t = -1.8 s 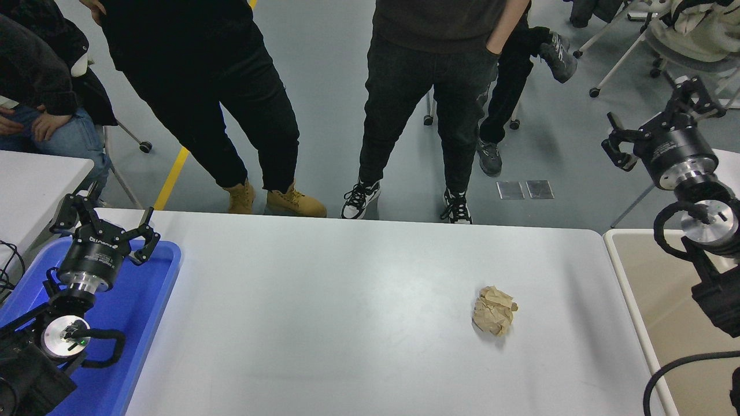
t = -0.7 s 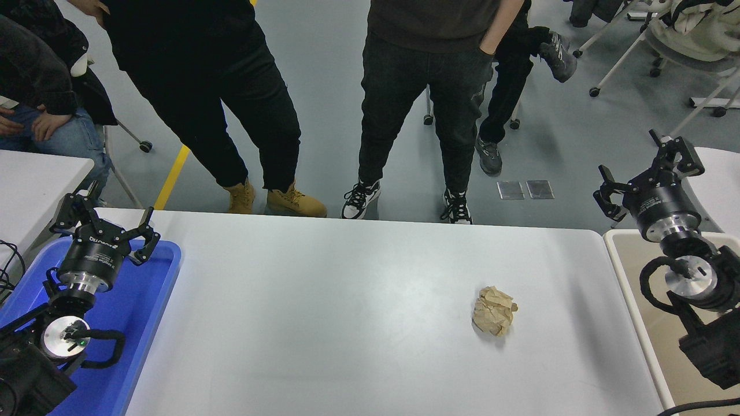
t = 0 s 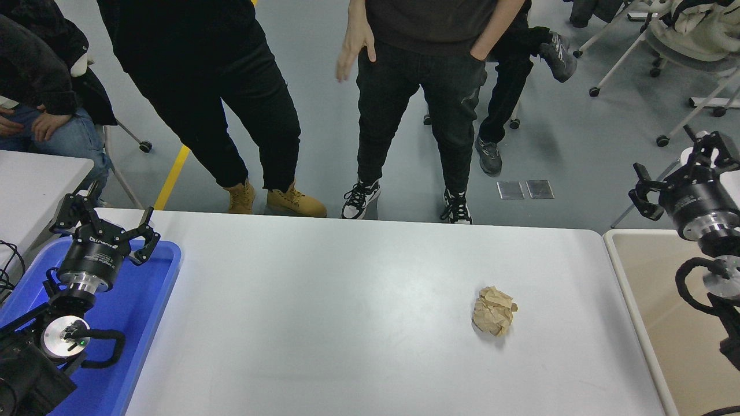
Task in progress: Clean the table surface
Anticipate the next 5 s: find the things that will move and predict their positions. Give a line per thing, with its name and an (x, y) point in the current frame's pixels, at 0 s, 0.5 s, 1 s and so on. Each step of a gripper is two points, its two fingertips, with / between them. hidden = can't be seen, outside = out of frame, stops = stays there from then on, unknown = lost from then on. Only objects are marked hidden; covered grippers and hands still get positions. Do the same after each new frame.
crumpled brown paper ball: (494, 312) (494, 312) (494, 312) (494, 312) (494, 312) (494, 312) (494, 312) (494, 312) (495, 310) (497, 304) (499, 291)
robot's right gripper: (683, 128)/(634, 162) (697, 117)/(660, 160) (602, 143)/(619, 179) (531, 187)/(567, 196) (477, 271)/(511, 258) (477, 303)/(510, 287) (473, 309)/(506, 293) (475, 318)/(508, 303) (474, 320)/(507, 306) (487, 314)/(487, 314) (487, 303)/(487, 303)

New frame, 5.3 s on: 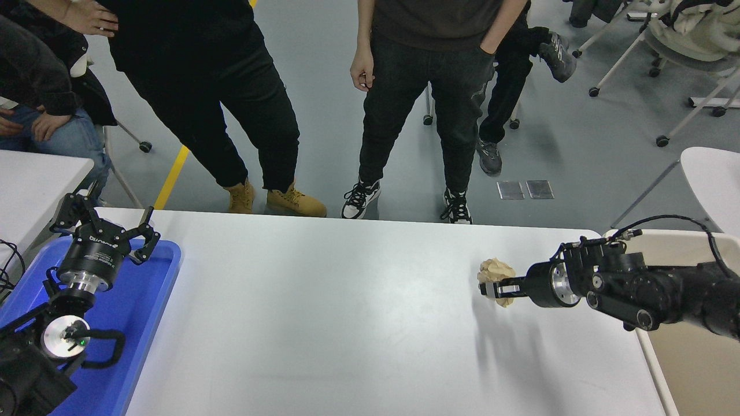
crumpled brown paper ball: (498, 282) (481, 220) (502, 198) (507, 210) (533, 172) (587, 163) (683, 178) hidden hidden hidden (735, 328)
robot's right gripper: (484, 294)/(484, 294) (461, 236)/(461, 236) (481, 200)/(481, 200) (486, 214)/(486, 214) (513, 177)/(513, 177) (568, 166)/(568, 166) (662, 169)/(662, 169) outside outside outside outside

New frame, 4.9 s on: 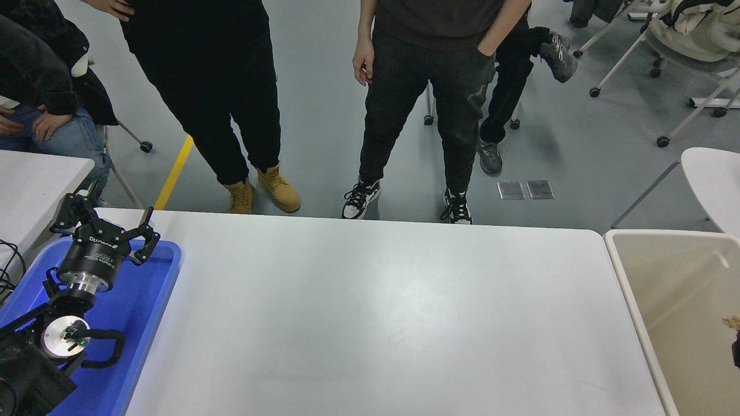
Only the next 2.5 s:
crumpled brown paper ball: (737, 327) (725, 330) (702, 328) hidden hidden hidden
robot's right gripper: outside (739, 322)/(737, 326) (724, 306)/(706, 347) (708, 296)/(691, 337) (710, 175)/(684, 217) (686, 46)/(640, 93)

